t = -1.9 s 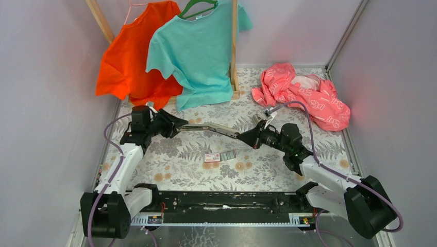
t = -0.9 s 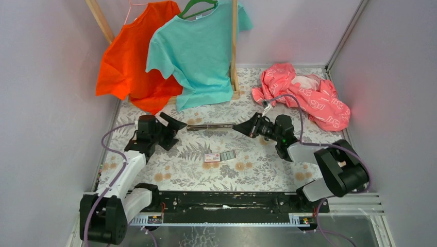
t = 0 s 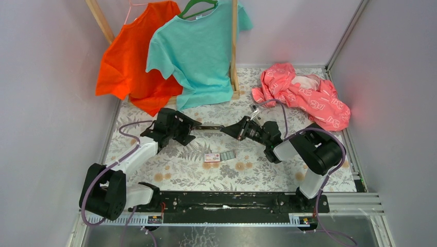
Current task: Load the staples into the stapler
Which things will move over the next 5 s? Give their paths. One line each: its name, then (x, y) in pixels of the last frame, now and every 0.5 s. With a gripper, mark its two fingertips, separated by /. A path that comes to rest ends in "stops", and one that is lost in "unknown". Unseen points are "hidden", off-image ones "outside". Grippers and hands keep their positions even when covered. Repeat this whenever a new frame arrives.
black and metal stapler: (203, 128) (203, 128) (201, 128) (191, 128) (183, 135) (185, 140) (191, 137) (195, 131) stops
beige stapler: (263, 127) (263, 127) (263, 127) (263, 127) (263, 127) (263, 127) (263, 127) (263, 127) (261, 127) (253, 126) (241, 121)
robot's left gripper: (195, 135)/(200, 123) (197, 131)/(200, 122) (198, 130)/(200, 124) (189, 127)/(191, 123) (181, 136)/(183, 133) (183, 138)/(186, 137) (189, 136)/(193, 135) (192, 131)/(196, 130) (186, 134)/(199, 130) (197, 133)/(212, 127) (219, 134)/(231, 130)
robot's right gripper: (221, 129)/(221, 129) (221, 129)/(221, 129) (220, 131)/(220, 131) (218, 134)/(220, 132) (219, 137)/(224, 133) (226, 133)/(239, 128) (252, 126)/(270, 124) (257, 131)/(272, 130) (262, 133)/(268, 132) (254, 131)/(259, 131) (242, 127)/(246, 129)

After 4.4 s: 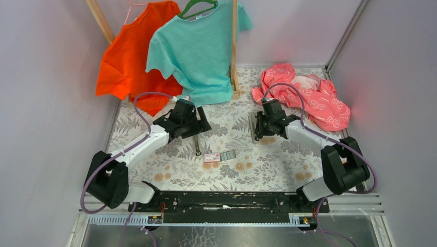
beige stapler: (255, 127) (242, 121) (233, 118) (233, 117) (230, 118) (232, 117) (237, 119) (243, 124) (244, 126) (237, 122) (229, 118)
robot's left gripper: (195, 133)/(209, 127) (218, 134)/(230, 130) (227, 135)/(232, 133) (231, 131)/(231, 131) (222, 133)/(222, 133) (221, 134)/(221, 134) (225, 144)/(225, 144) (231, 151)/(231, 151) (233, 153)/(233, 153) (231, 152)/(231, 152) (229, 144)/(229, 144)
robot's right gripper: (256, 132)/(261, 132) (243, 128)/(247, 129) (234, 127)/(237, 128) (235, 127)/(239, 128) (239, 123)/(243, 124) (249, 109)/(252, 110) (256, 101)/(259, 102) (254, 96)/(257, 98) (249, 98)/(252, 101) (249, 88)/(257, 93) (242, 103)/(252, 108)

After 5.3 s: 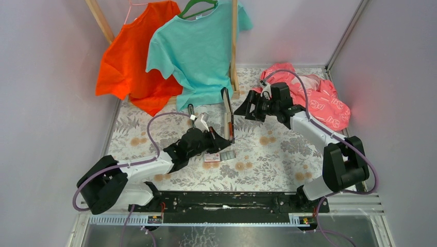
beige stapler: (228, 116) (229, 115) (228, 117) (233, 122) (243, 128) stops
robot's left gripper: (230, 142)/(230, 142) (231, 141)/(231, 141) (231, 142)/(231, 142) (227, 142)/(234, 139) (206, 136)/(221, 131) (187, 136)/(205, 129) (186, 138)/(204, 132) (185, 148)/(202, 143) (188, 154)/(205, 149) (192, 155)/(208, 151) (193, 156)/(209, 152)
robot's right gripper: (234, 113)/(245, 117) (228, 117)/(236, 120) (229, 121)/(231, 121) (234, 125)/(236, 125) (243, 130)/(246, 129) (243, 132)/(246, 132) (240, 131)/(248, 130) (236, 140)/(245, 138) (233, 152)/(237, 150) stops

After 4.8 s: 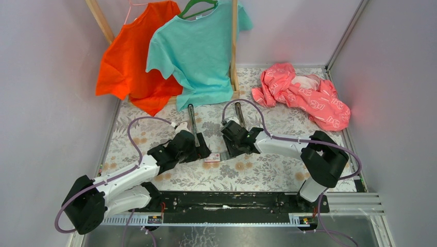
robot's left gripper: (192, 156)/(209, 151) (194, 156)/(210, 152) (194, 156)/(211, 152) (195, 157)/(212, 152) (196, 158)/(212, 153) (196, 159)/(212, 154) (197, 159)/(213, 155) (197, 159)/(213, 155) (199, 160)/(215, 156) stops

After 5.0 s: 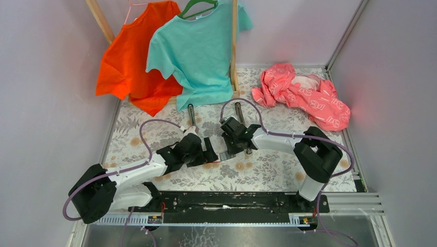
robot's left gripper: (201, 161)/(217, 157) (200, 158)/(215, 154) (196, 157)/(212, 152) stops
robot's right gripper: (229, 152)/(231, 152) (230, 150)/(231, 149) (241, 143)/(242, 142) (247, 136)/(248, 135) (246, 136)/(248, 136) (246, 138)/(248, 138) (246, 139)/(248, 138) (246, 139)/(247, 138) (247, 141)/(249, 141) (246, 142)/(250, 141) (245, 139)/(252, 138)

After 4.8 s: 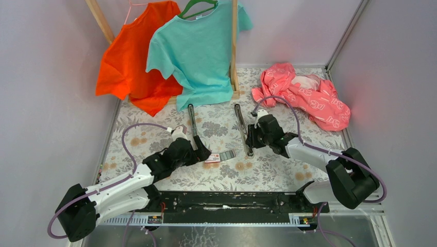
robot's right gripper: (246, 142)/(251, 141) (247, 134)/(255, 133) (248, 138)/(257, 136) (249, 142)/(258, 140) (250, 144)/(259, 142) (236, 149)/(245, 146) (229, 152)/(234, 150) (230, 153)/(234, 152) (229, 153)/(232, 152) (230, 153)/(230, 153) (228, 150)/(228, 150)

